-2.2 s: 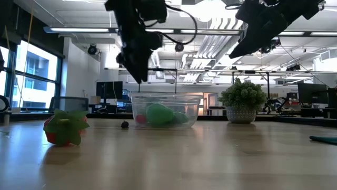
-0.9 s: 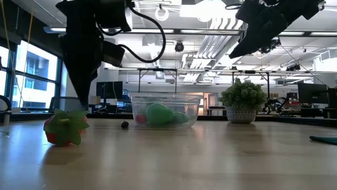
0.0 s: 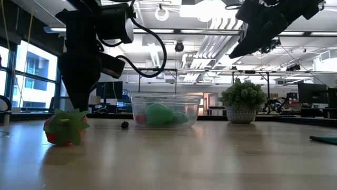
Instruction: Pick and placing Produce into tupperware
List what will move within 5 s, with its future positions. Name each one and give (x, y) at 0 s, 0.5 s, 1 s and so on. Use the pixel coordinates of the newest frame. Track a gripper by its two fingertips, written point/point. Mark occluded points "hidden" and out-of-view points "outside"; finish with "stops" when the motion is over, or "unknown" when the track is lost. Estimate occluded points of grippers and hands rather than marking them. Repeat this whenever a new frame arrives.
small red strawberry: hidden hidden hidden hidden hidden (82, 126) (108, 88) (131, 71) (147, 87) (149, 101) (149, 103)
robot's left gripper: (87, 118)/(87, 119) (84, 124)/(84, 126) (85, 126)/(85, 128) (85, 126)/(86, 128) (85, 126)/(86, 127) (87, 123)/(88, 125) (105, 92)/(107, 94) (139, 68)/(141, 69) (150, 90)/(153, 90) (149, 101)/(152, 101) (149, 100)/(153, 101)

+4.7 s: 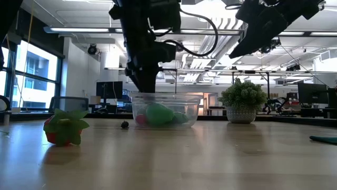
small red strawberry: (149, 102) (148, 103) (141, 112) stops
robot's left gripper: (150, 100)/(153, 101) (148, 100)/(152, 101) (143, 85)/(146, 85) (125, 52)/(122, 48) (130, 46)/(123, 46) (113, 48)/(105, 47) (114, 57)/(98, 54) (104, 78)/(90, 74) (106, 83)/(96, 80) (113, 105)/(104, 108) (125, 115)/(119, 117)

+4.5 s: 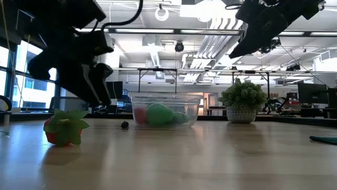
small blackberry: (125, 125) (125, 125) (125, 125) (125, 125) (126, 125) (125, 125) (119, 124) (137, 71) (157, 70) hidden hidden
robot's left gripper: (113, 105)/(104, 108) (125, 115)/(119, 117) (131, 122)/(125, 125) (132, 126)/(127, 129) (131, 129)/(127, 131) (128, 131)/(126, 132) (123, 127)/(122, 127) (144, 76)/(141, 75) (159, 73)/(159, 73) (151, 98)/(150, 98) (151, 102)/(150, 103)

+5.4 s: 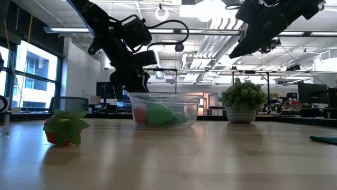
robot's left gripper: (151, 102)/(151, 103) (152, 102)/(151, 102) (155, 95)/(152, 95) (135, 51)/(130, 48) (58, 52)/(50, 50) (23, 66)/(8, 62) outside outside (0, 127)/outside outside outside

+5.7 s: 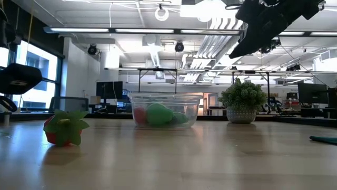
dark round blueberry: hidden hidden (103, 32) (147, 30) (172, 70) (184, 120) stops
robot's left gripper: outside outside (71, 75)/(51, 79) (160, 32)/(156, 35) (177, 70)/(174, 70) (182, 99)/(179, 100) (176, 99)/(174, 100) (131, 51)/(131, 51) (71, 66)/(69, 66) (93, 79)/(80, 80) (96, 107)/(56, 112)

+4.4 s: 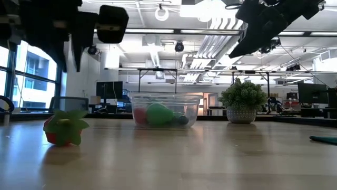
large toy strawberry with green leaves: (65, 128) (65, 128) (65, 128) (62, 129) (62, 129) (62, 120) (98, 75) (141, 31) (165, 43) (166, 76) (168, 93)
robot's left gripper: (85, 78)/(78, 79) (101, 101)/(67, 106) (92, 125)/(46, 131) (100, 131)/(55, 139) (99, 144)/(55, 154) (91, 145)/(61, 152) (123, 86)/(100, 90) (155, 38)/(146, 41) (172, 43)/(168, 45) (172, 81)/(169, 83) (175, 97)/(171, 99)

